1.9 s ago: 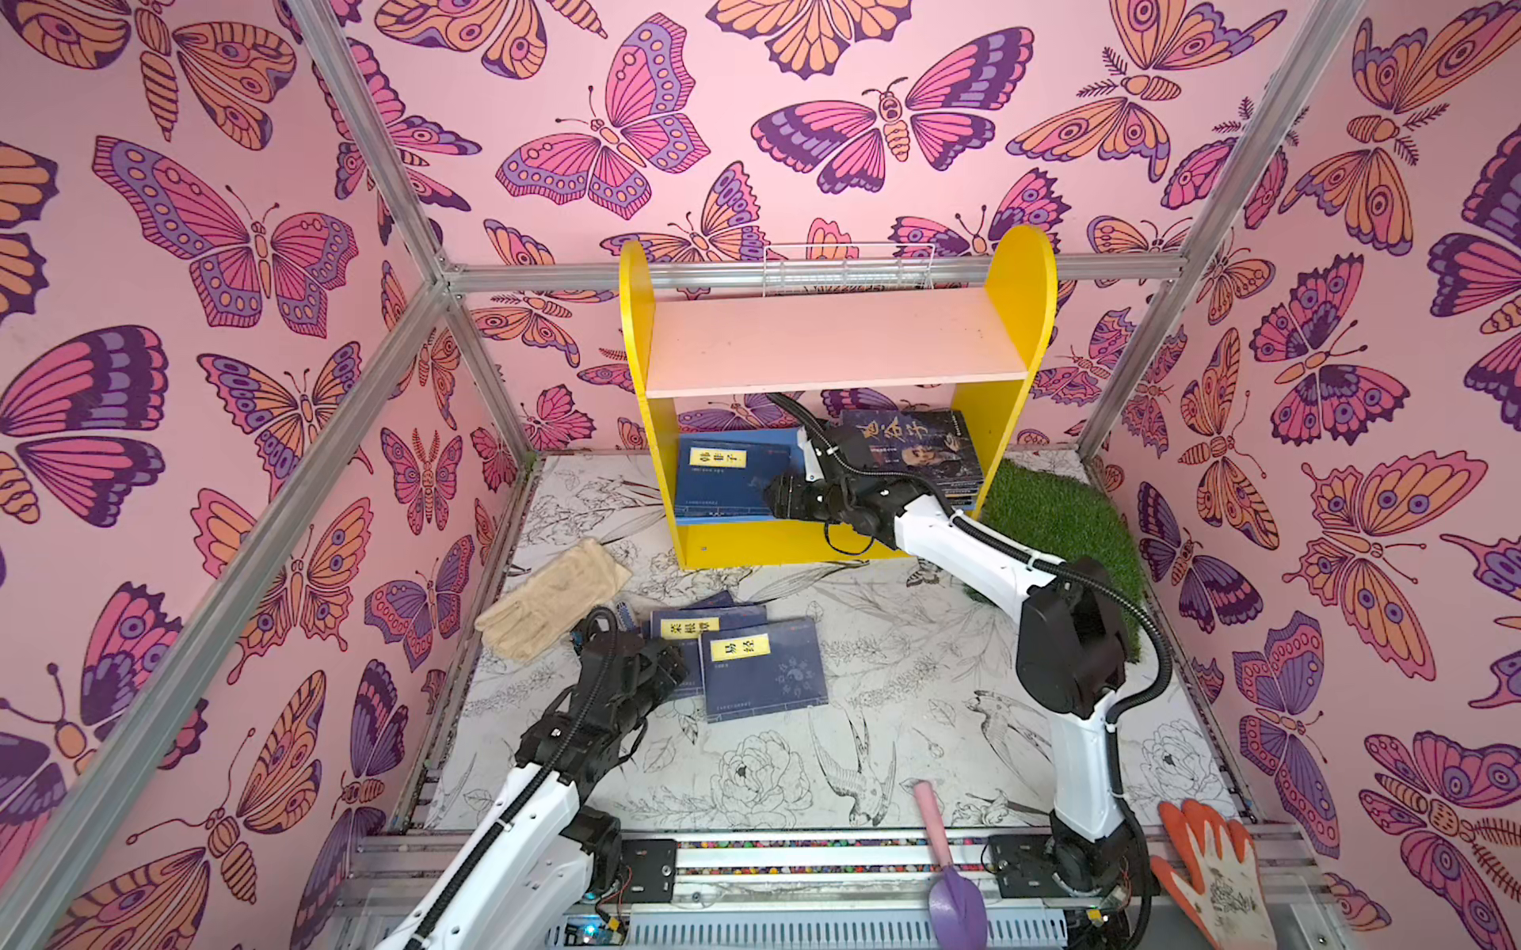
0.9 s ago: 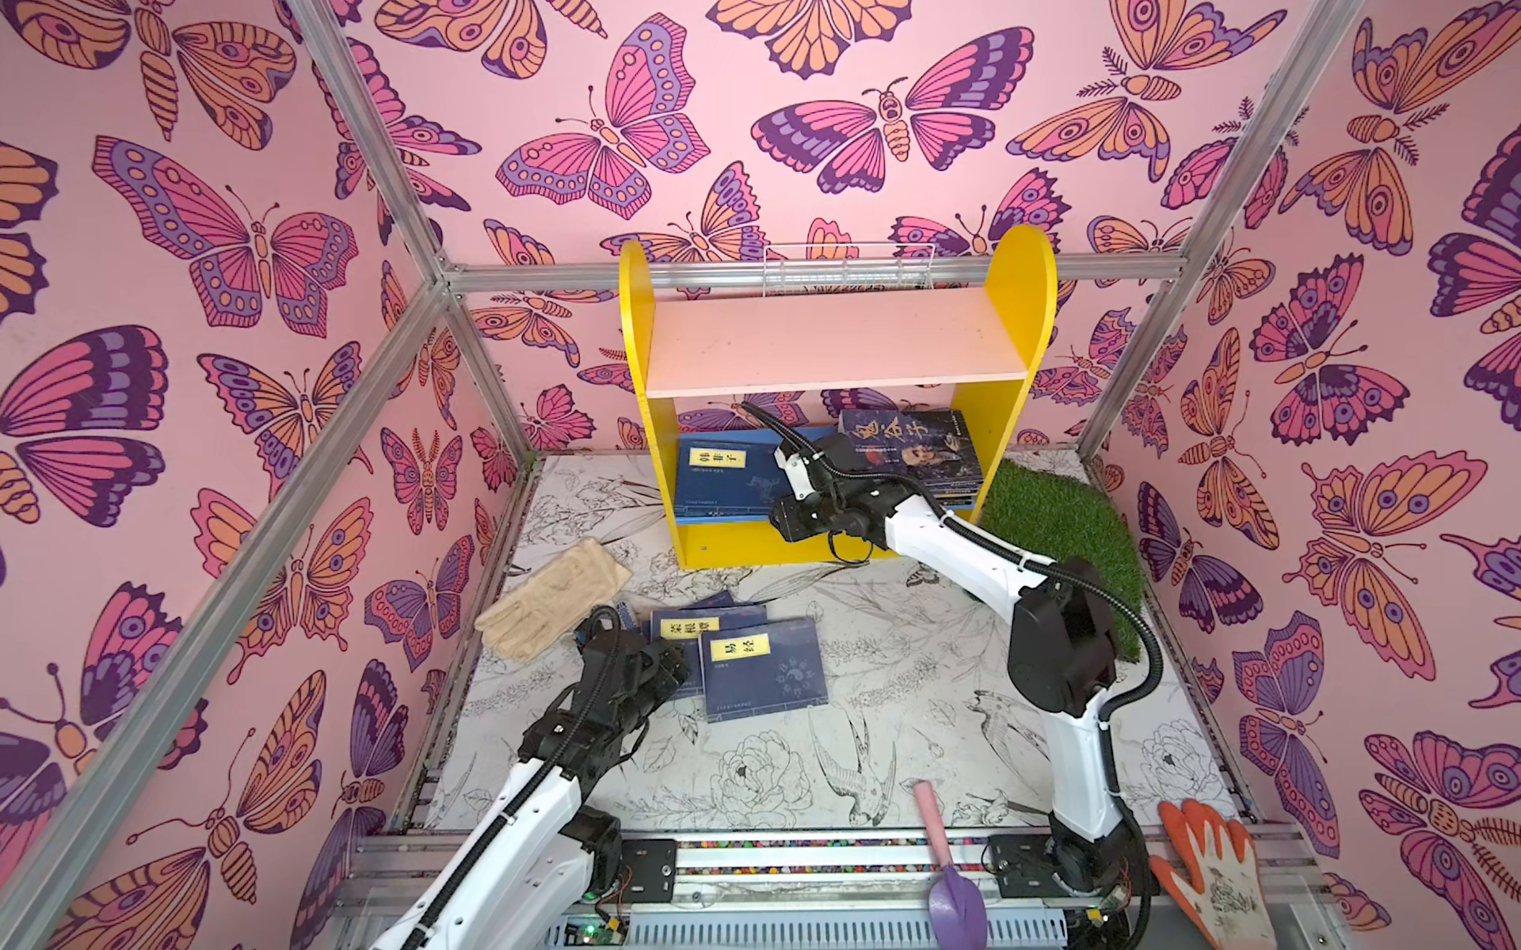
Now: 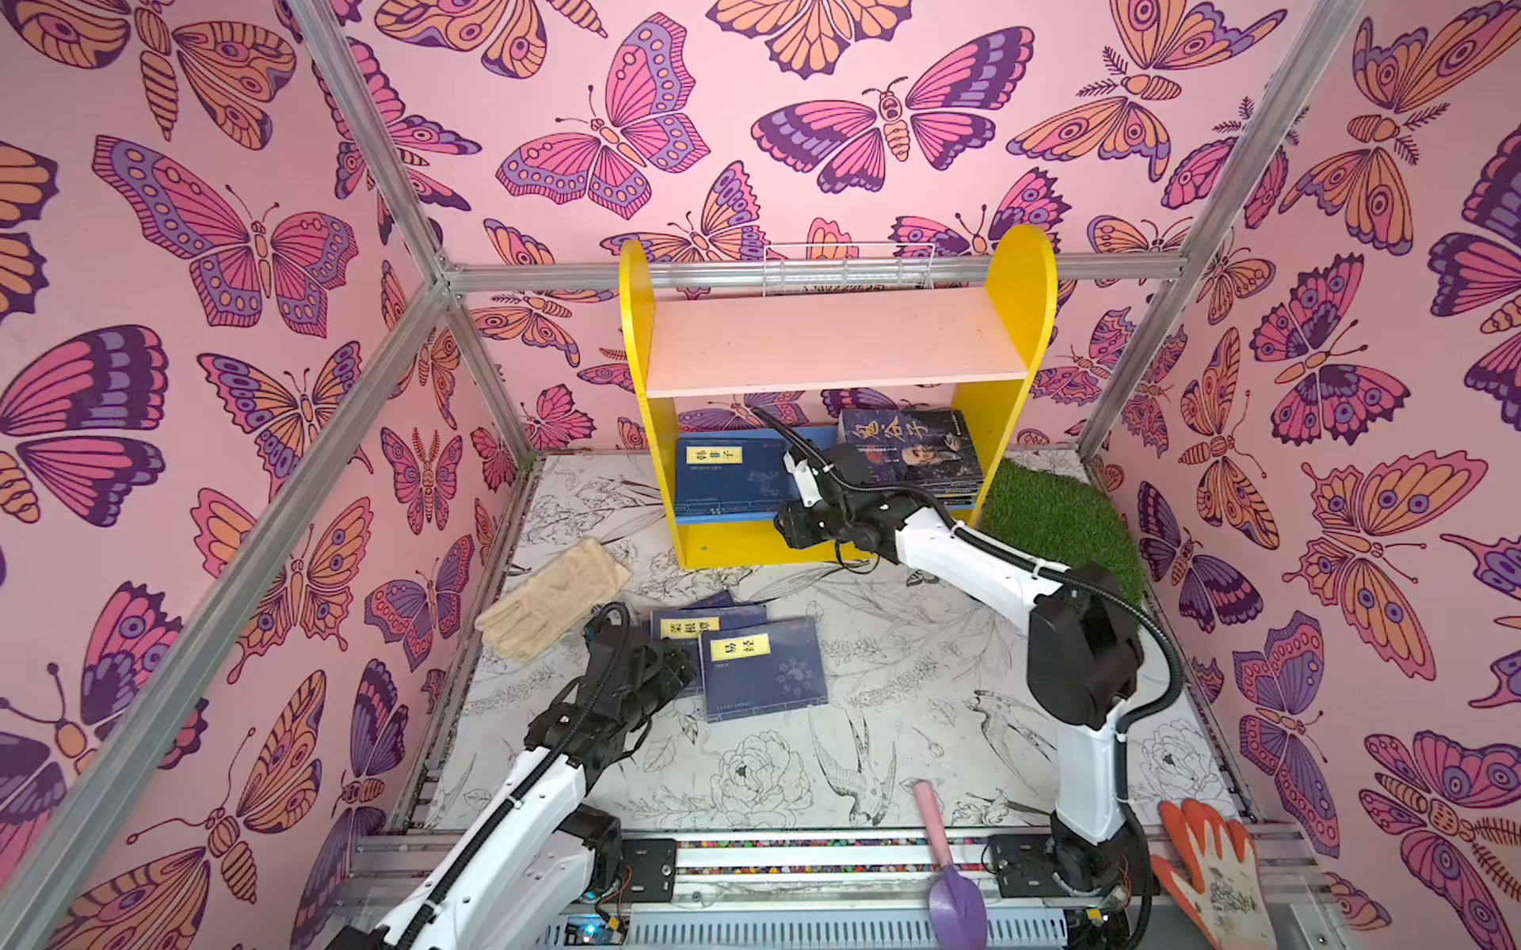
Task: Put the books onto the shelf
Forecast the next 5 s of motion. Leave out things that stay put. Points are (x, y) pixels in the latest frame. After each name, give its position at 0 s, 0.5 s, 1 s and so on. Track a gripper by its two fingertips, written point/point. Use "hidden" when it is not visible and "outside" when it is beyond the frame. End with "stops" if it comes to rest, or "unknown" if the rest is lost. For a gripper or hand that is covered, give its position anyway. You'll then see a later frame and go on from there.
navy book with yellow label: (763, 667) (763, 667) (764, 665) (772, 650) (780, 612) (777, 599) (770, 588) (758, 576) (751, 570) (749, 563) (748, 531)
robot's left gripper: (655, 684)/(689, 653) (674, 686)/(708, 660) (701, 674)/(713, 665) (707, 663)/(710, 660) (688, 654)/(722, 622) (719, 622)/(727, 616) (712, 602)/(714, 600) (702, 589)/(704, 587) stops
robot's right gripper: (776, 521)/(801, 514) (818, 638)/(843, 632) (798, 664)/(819, 662) (801, 656)/(804, 655) (816, 616)/(818, 616) (808, 605)/(809, 606) (810, 607)/(818, 613) (806, 593)/(810, 598) (805, 594)/(809, 600) (801, 594)/(804, 601) (800, 585)/(800, 586)

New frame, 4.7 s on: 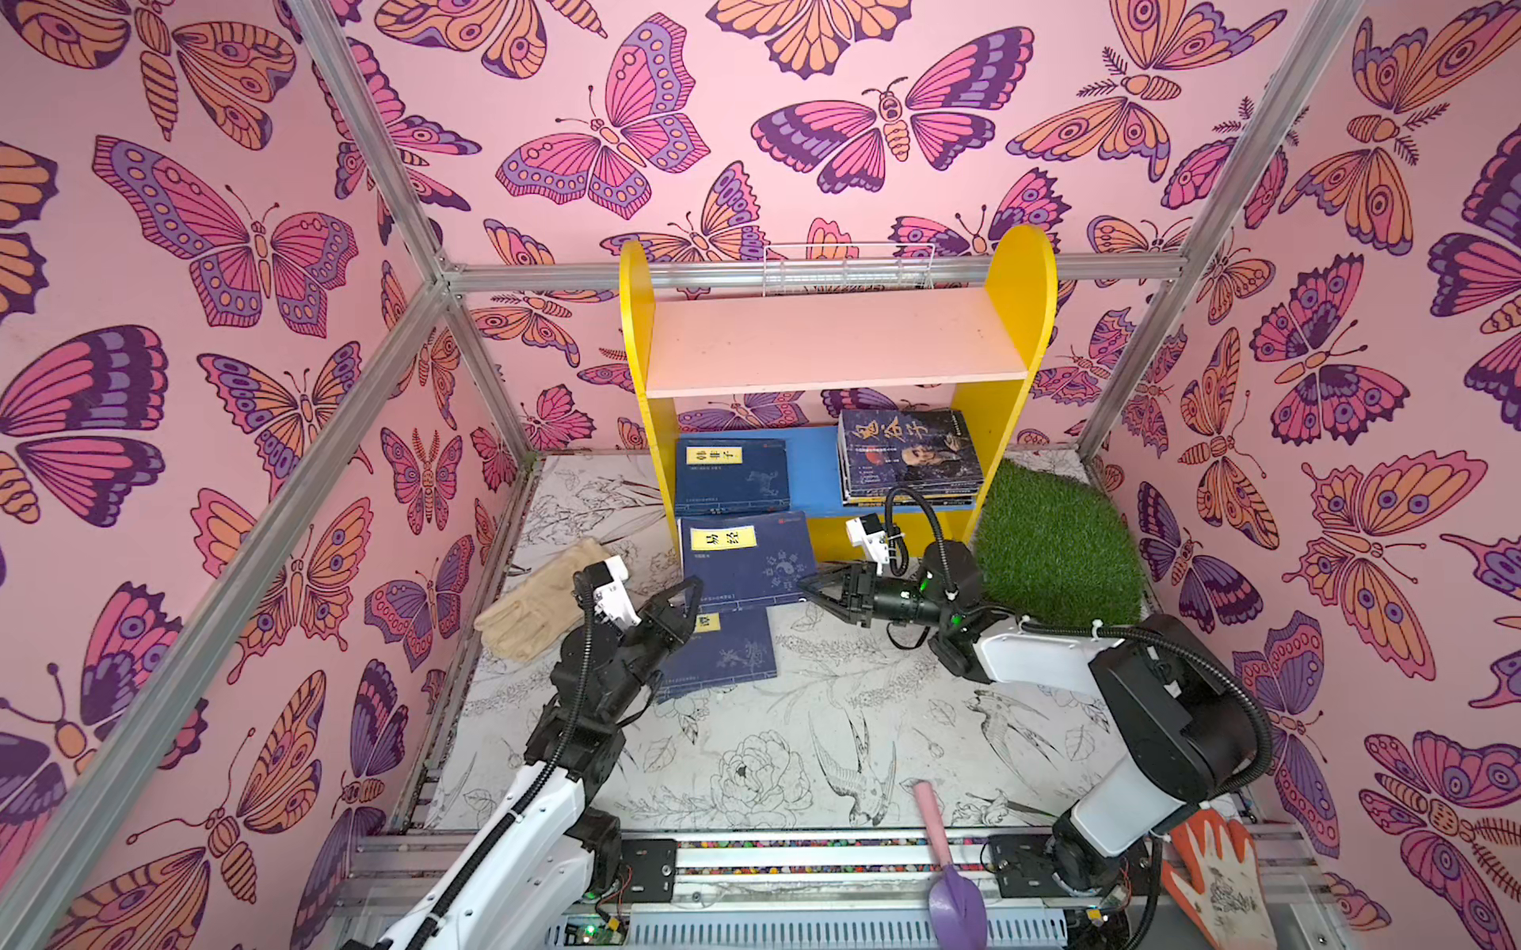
navy book with yellow label: (749, 560) (747, 511) (746, 461) (735, 458) stops
robot's left gripper: (697, 582)/(699, 580) (663, 620)/(684, 595) (631, 689)/(655, 654) stops
robot's right gripper: (799, 586)/(800, 591) (802, 573)/(802, 574) (786, 487)/(788, 489) (769, 478)/(771, 480) (765, 485)/(772, 491) (772, 475)/(795, 487) (770, 507)/(795, 511) (768, 505)/(794, 502) (769, 508)/(791, 504) (773, 506)/(788, 502) (799, 531)/(828, 523)

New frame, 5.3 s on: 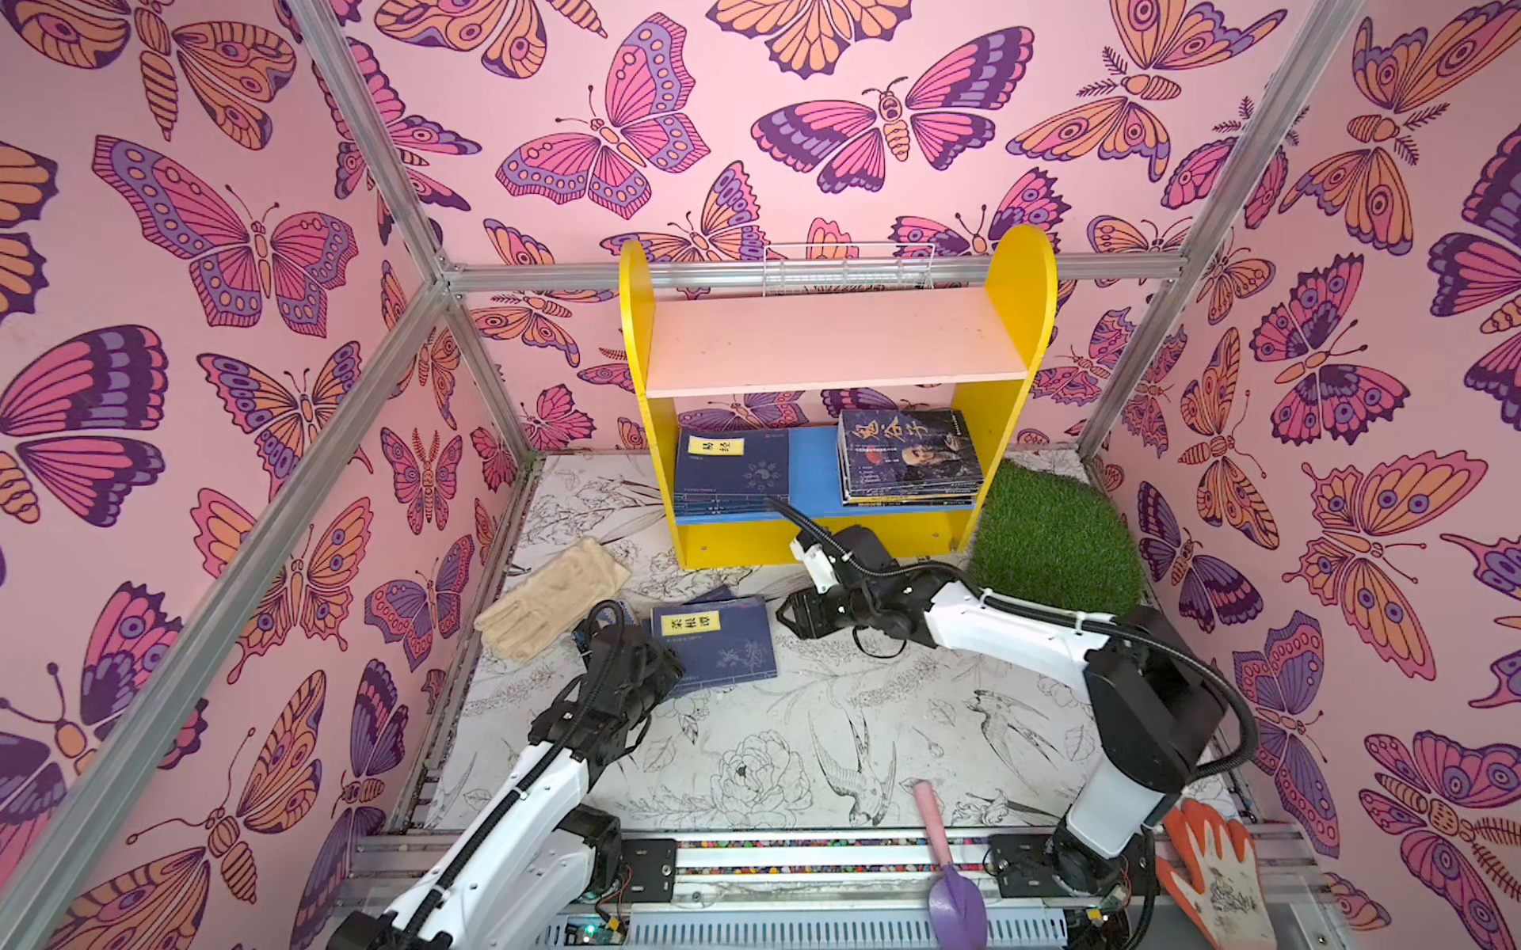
navy book with yellow label: (715, 644) (715, 644) (718, 644) (728, 644) (734, 646) (734, 630) (750, 596) (748, 590) (746, 579) (746, 564) (746, 546)
robot's left gripper: (649, 679)/(674, 651) (653, 666)/(680, 644) (652, 665)/(680, 643) (673, 664)/(700, 643) (677, 672)/(702, 650) (674, 667)/(701, 640) (677, 648)/(704, 610) (711, 606)/(712, 605) (699, 588)/(700, 586) (695, 581)/(696, 579) (657, 636)/(674, 608)
robot's right gripper: (778, 614)/(804, 605) (770, 652)/(793, 649) (770, 653)/(793, 651) (774, 659)/(795, 658) (775, 654)/(791, 657) (784, 642)/(785, 643) (805, 612)/(806, 613) (805, 611)/(806, 612) (802, 602)/(807, 609) (790, 592)/(790, 594) (802, 569)/(803, 571)

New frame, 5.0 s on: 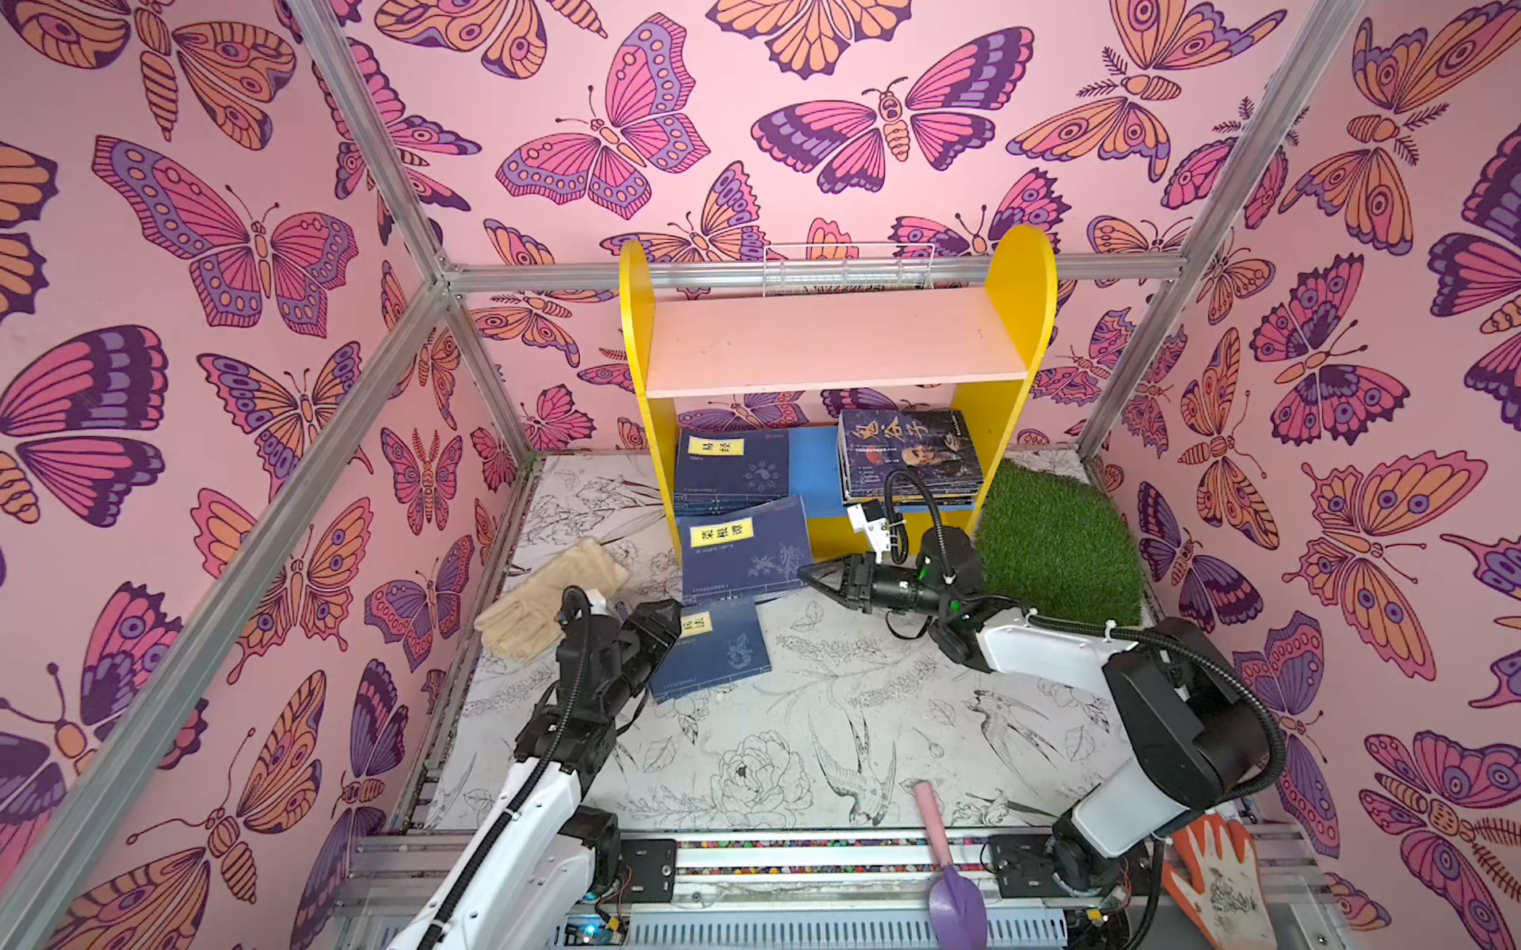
navy book with yellow label: (746, 551) (742, 469) stops
robot's left gripper: (660, 629)/(677, 603) (646, 679)/(667, 649) (645, 685)/(667, 654) (644, 686)/(666, 656) (644, 686)/(666, 656) (645, 689)/(667, 658) (644, 687)/(667, 657) (646, 682)/(672, 655) (653, 687)/(677, 661) (663, 684)/(684, 662) (636, 688)/(659, 662)
robot's right gripper: (800, 573)/(801, 574) (791, 490)/(791, 491) (776, 471)/(778, 472) (773, 479)/(775, 480) (771, 481)/(780, 488) (778, 474)/(799, 484) (787, 542)/(812, 542) (774, 655)/(798, 652) (759, 662)/(780, 661) (753, 656)/(769, 657) (766, 642)/(785, 645)

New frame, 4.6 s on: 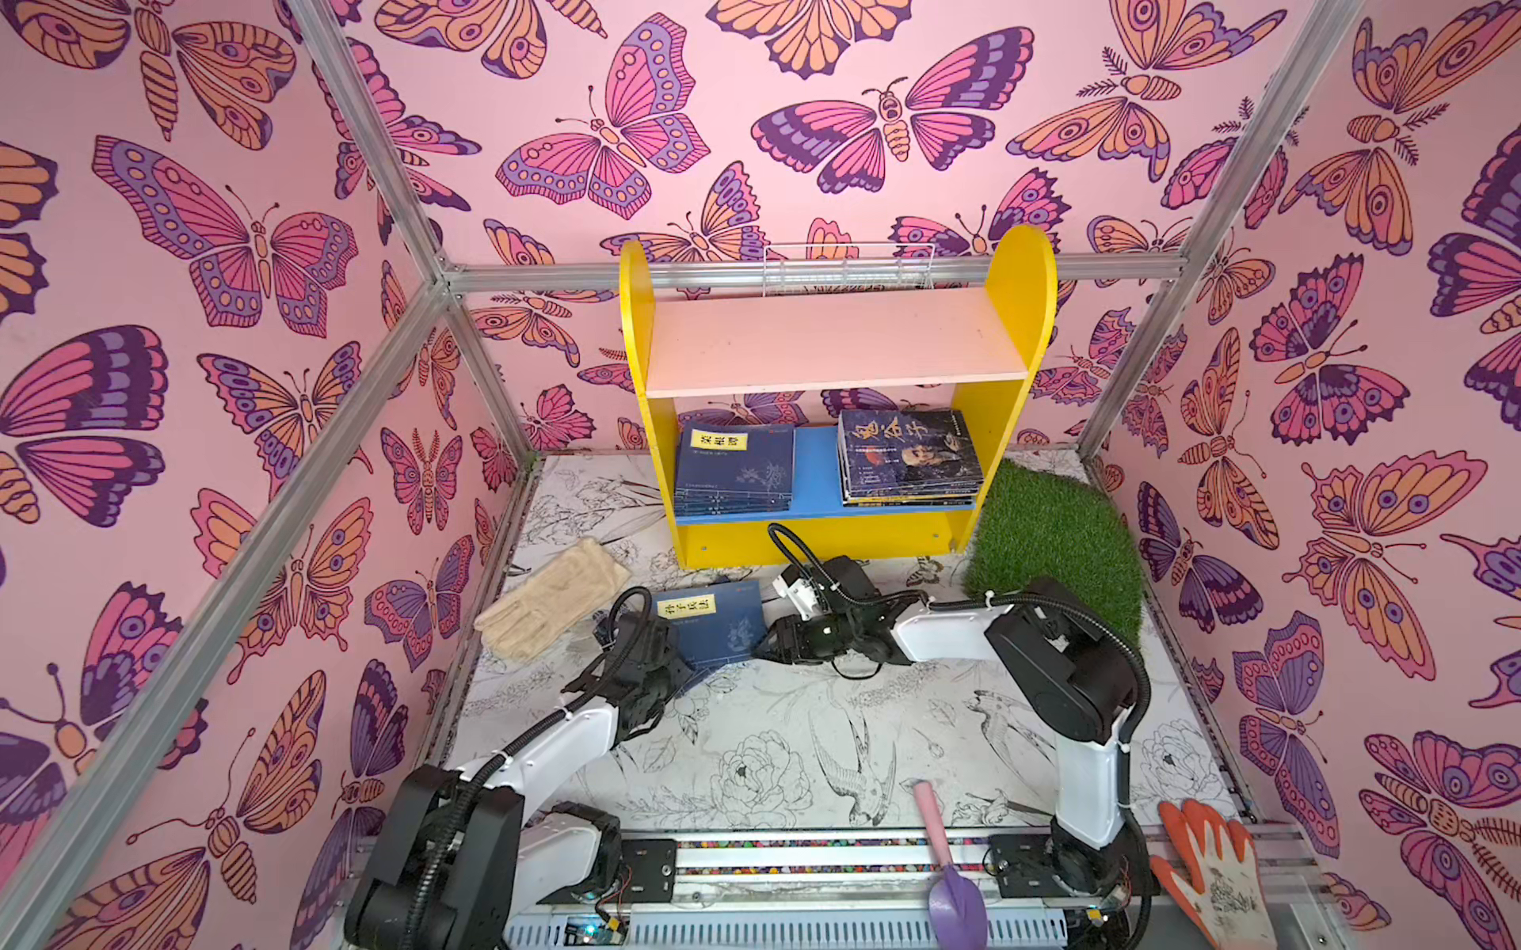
blue book with long yellow label: (708, 625) (709, 626) (710, 627) (725, 625) (736, 625) (741, 625) (749, 618) (760, 595) (757, 579) stops
robot's left gripper: (664, 684)/(685, 661) (632, 677)/(656, 650) (646, 642)/(672, 621) (671, 647)/(696, 627) (685, 656)/(705, 634) (689, 657)/(709, 636) (689, 657)/(710, 634) (685, 651)/(714, 614) (718, 617)/(727, 607) (714, 593)/(716, 591) (712, 588)/(714, 586)
robot's right gripper: (752, 653)/(768, 654) (767, 641)/(786, 644) (768, 641)/(786, 644) (768, 644)/(785, 648) (784, 632)/(799, 640) (776, 624)/(791, 629) (772, 622)/(773, 622) (807, 597)/(807, 599) (789, 594)/(790, 595) (801, 584)/(803, 589) (805, 582)/(806, 585)

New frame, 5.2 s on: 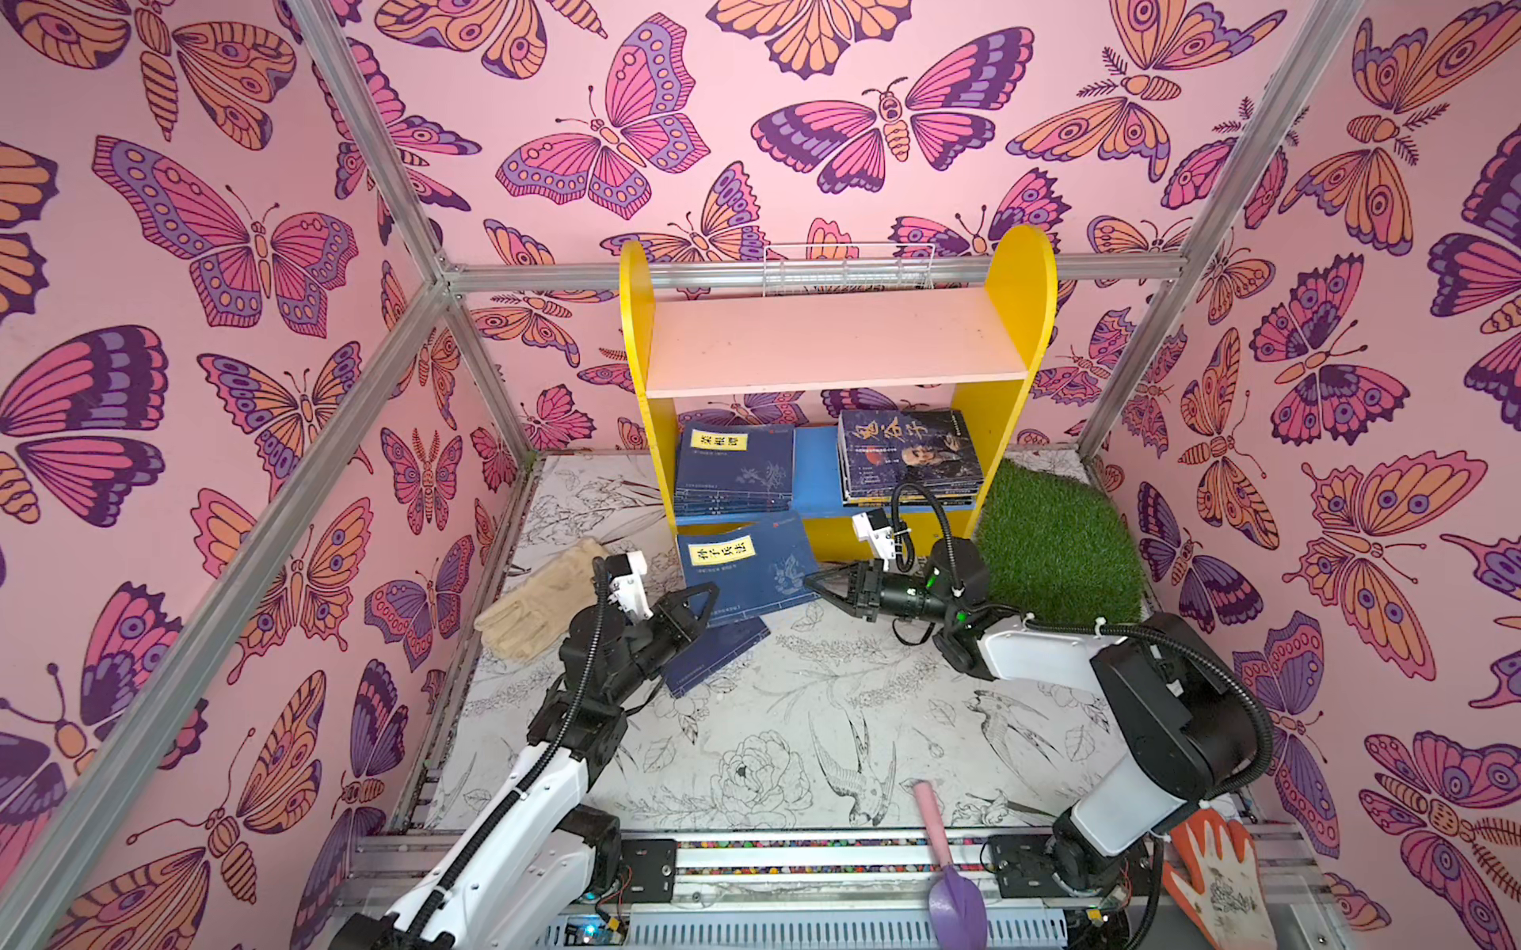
blue book with long yellow label: (749, 572) (744, 525) (740, 477) (736, 446) stops
dark navy book with yellow label: (703, 634) (703, 634) (703, 634) (703, 634) (703, 634) (703, 634) (703, 634) (703, 634) (705, 632) (715, 618) (726, 594)
robot's left gripper: (712, 589)/(714, 587) (657, 637)/(680, 609) (651, 663)/(675, 633) (648, 663)/(672, 632) (647, 663)/(671, 633) (647, 670)/(671, 639) (647, 689)/(672, 657) (653, 683)/(679, 654) (659, 674)/(681, 650) (674, 635)/(676, 633) (681, 608)/(683, 607)
robot's right gripper: (805, 583)/(805, 585) (800, 541)/(801, 542) (790, 474)/(791, 475) (778, 460)/(779, 462) (766, 462)/(776, 469) (774, 462)/(799, 471) (790, 549)/(817, 547) (758, 621)/(783, 618) (739, 631)/(761, 627) (757, 626)/(777, 626) (770, 611)/(787, 614)

